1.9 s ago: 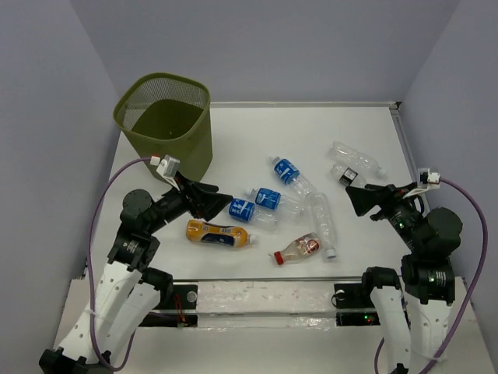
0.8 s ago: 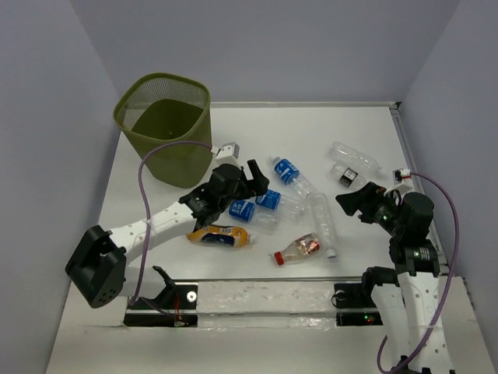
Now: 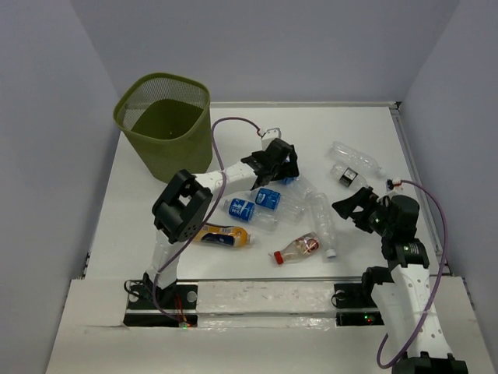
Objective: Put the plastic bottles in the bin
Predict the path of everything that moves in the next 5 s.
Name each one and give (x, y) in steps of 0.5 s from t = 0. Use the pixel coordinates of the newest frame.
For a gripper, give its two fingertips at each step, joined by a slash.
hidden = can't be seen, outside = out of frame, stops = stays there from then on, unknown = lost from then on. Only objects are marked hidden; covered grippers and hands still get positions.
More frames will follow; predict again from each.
blue-label water bottle: (293, 178) (292, 176) (290, 175) (291, 172) (294, 156) (241, 71) (159, 64) (152, 86) (165, 118) (174, 140) (174, 140)
clear unlabelled bottle: (323, 224) (323, 224) (323, 224) (324, 223) (325, 223) (328, 220) (329, 216) (328, 208) (290, 179) (245, 144) (214, 138)
robot's left gripper: (272, 173)/(295, 170) (276, 175)/(298, 170) (280, 167)/(296, 162) (281, 161)/(296, 157) (285, 141)/(300, 137) (226, 55)/(243, 48) (137, 51)/(153, 38) (125, 74)/(145, 59) (131, 76)/(156, 59) (155, 154)/(176, 142) (185, 216)/(203, 202)
robot's right gripper: (332, 204)/(348, 213) (328, 205)/(344, 215) (317, 208)/(335, 217) (316, 199)/(336, 206) (314, 197)/(333, 203) (317, 196)/(332, 201) (321, 190)/(337, 194) (327, 186)/(343, 190) (317, 169)/(332, 171) (226, 92)/(243, 87) (178, 46)/(196, 42)

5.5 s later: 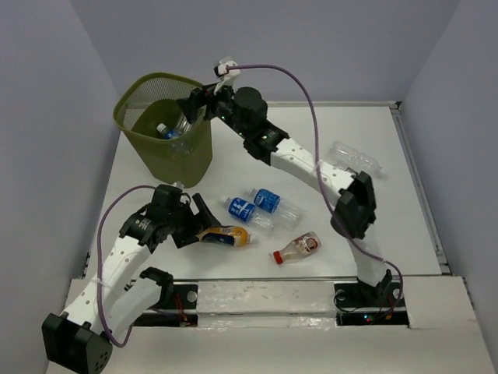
blue-label water bottle: (275, 206) (275, 206) (275, 206) (275, 206) (277, 204) (280, 202) (283, 199) (288, 186) (294, 174) (286, 160) (262, 139)
orange drink bottle: (221, 235) (220, 234) (220, 233) (220, 231) (210, 190) (198, 143) (187, 96) (159, 85) (145, 97) (149, 116) (159, 126)
robot's left gripper: (199, 238)/(219, 225) (194, 242)/(212, 225) (190, 230)/(206, 211) (193, 226)/(206, 213) (188, 224)/(201, 213) (169, 163)/(184, 153) (144, 87)/(162, 74) (111, 70)/(129, 54) (110, 85)/(129, 71) (115, 83)/(142, 63) (136, 100)/(163, 86)
robot's right gripper: (178, 100)/(202, 87) (239, 180)/(255, 160) (259, 218)/(276, 202) (263, 216)/(281, 202) (257, 197)/(275, 184) (262, 201)/(278, 187) (271, 196)/(281, 188) (274, 182)/(287, 174) (280, 165)/(295, 158) (282, 158)/(298, 151) (275, 146)/(291, 140)

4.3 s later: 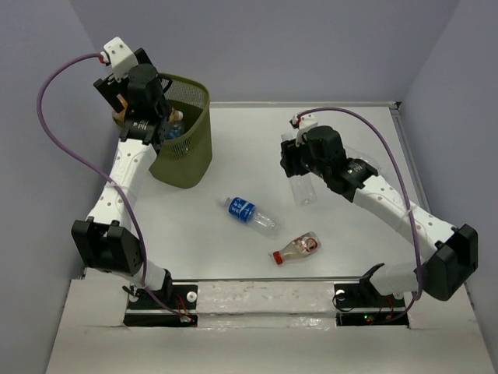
blue-label water bottle: (297, 169) (273, 149) (249, 129) (219, 109) (188, 117) (157, 124) stops
blue-label water bottle: (251, 214) (251, 214) (251, 214) (250, 214) (250, 214) (249, 214) (251, 212) (250, 203) (238, 169) (209, 129) (159, 93)
orange drink bottle: (145, 111) (155, 122) (165, 132) (171, 139) stops
red-capped bottle: (298, 248) (298, 248) (298, 248) (298, 248) (298, 248) (298, 248) (298, 248) (298, 247) (296, 245) (296, 242) (299, 238)
robot's left gripper: (109, 88)/(135, 69) (119, 79)/(148, 59) (166, 144)/(191, 137) (193, 208)/(210, 199) (214, 221)/(227, 210) (229, 225)/(245, 212) (235, 217)/(252, 203) (242, 207)/(255, 197) (238, 185)/(253, 178) (180, 105)/(199, 94) (137, 90)/(156, 76)
robot's right gripper: (283, 161)/(298, 154) (279, 151)/(294, 145) (256, 129)/(270, 121) (196, 82)/(212, 72) (150, 84)/(171, 73) (212, 114)/(239, 101) (295, 213)/(320, 214) (303, 244)/(327, 252) (296, 237)/(314, 248) (302, 233)/(312, 239) (303, 228)/(314, 232)

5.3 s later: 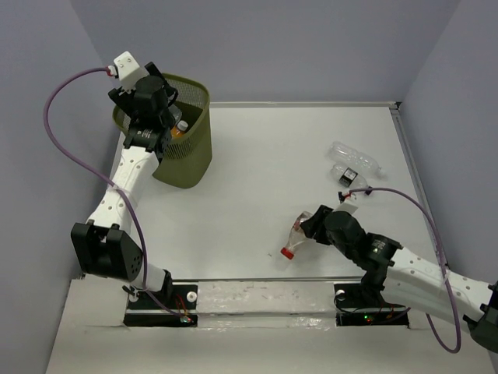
blue-label water bottle: (161, 108) (171, 128) stops
red-capped bottle: (298, 235) (289, 213) (221, 114) (174, 119) hidden hidden hidden hidden hidden hidden hidden
small black-capped bottle: (350, 178) (350, 178) hidden (350, 178) (350, 178) (350, 178) (350, 178) (342, 196) (326, 198) (228, 121) (178, 96)
robot's left gripper: (129, 97)/(152, 80) (132, 97)/(158, 79) (147, 169)/(172, 160) (169, 186)/(193, 182) (173, 186)/(197, 186) (170, 189)/(193, 191) (168, 191)/(191, 193) (167, 190)/(191, 193) (167, 190)/(190, 192) (157, 193)/(180, 188) (154, 195)/(177, 187)
robot's right gripper: (302, 223)/(313, 226) (290, 196)/(302, 197) (217, 96)/(231, 91) (162, 102)/(187, 90) (344, 116)/(368, 119) (342, 161)/(366, 160) (332, 173)/(355, 170) (323, 190)/(344, 188) (309, 196)/(324, 194) (208, 105)/(225, 98) (162, 88)/(178, 83)

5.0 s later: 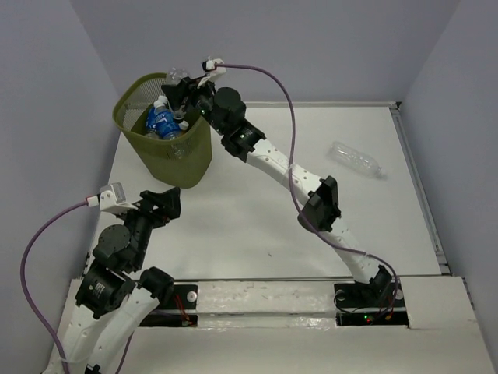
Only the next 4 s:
small black-capped bottle: (178, 96) (184, 127) (182, 134) (182, 134) (182, 134) (182, 134) (182, 134) hidden hidden
clear unlabelled bottle: (356, 159) (356, 159) (356, 159) (356, 159) (328, 153) (268, 129) (182, 74) (188, 107) (191, 107)
robot's right gripper: (162, 84)/(178, 79) (188, 87)/(214, 75) (338, 122)/(365, 114) (346, 149)/(369, 139) (331, 160)/(342, 155) (256, 119)/(267, 112) (165, 61)/(179, 54) (159, 89)/(183, 75) (193, 81)/(220, 62)

